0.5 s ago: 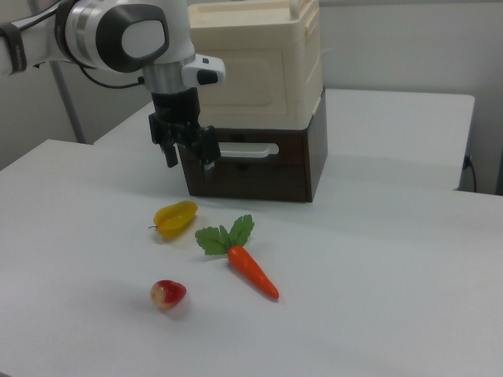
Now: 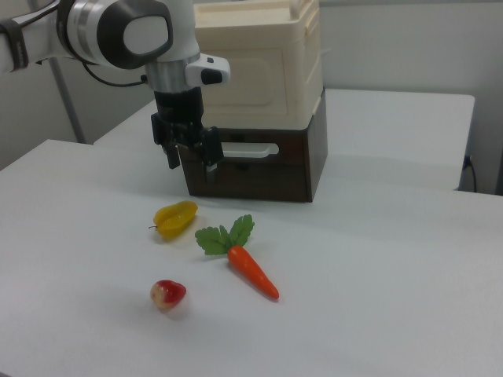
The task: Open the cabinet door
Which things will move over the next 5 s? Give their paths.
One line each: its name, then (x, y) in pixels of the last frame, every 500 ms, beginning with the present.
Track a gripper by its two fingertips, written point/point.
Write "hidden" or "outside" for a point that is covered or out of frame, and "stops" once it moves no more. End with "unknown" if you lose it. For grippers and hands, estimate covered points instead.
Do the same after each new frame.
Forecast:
gripper: (209, 181)/(177, 168) (208, 181)/(176, 168) (217, 158)/(183, 144) (210, 114)/(177, 106) (202, 86)/(170, 80) (193, 79)/(172, 76) (187, 74)/(180, 73) (186, 76)/(180, 75) (183, 81)/(177, 79) (179, 87)/(173, 85) (186, 106)/(175, 103)

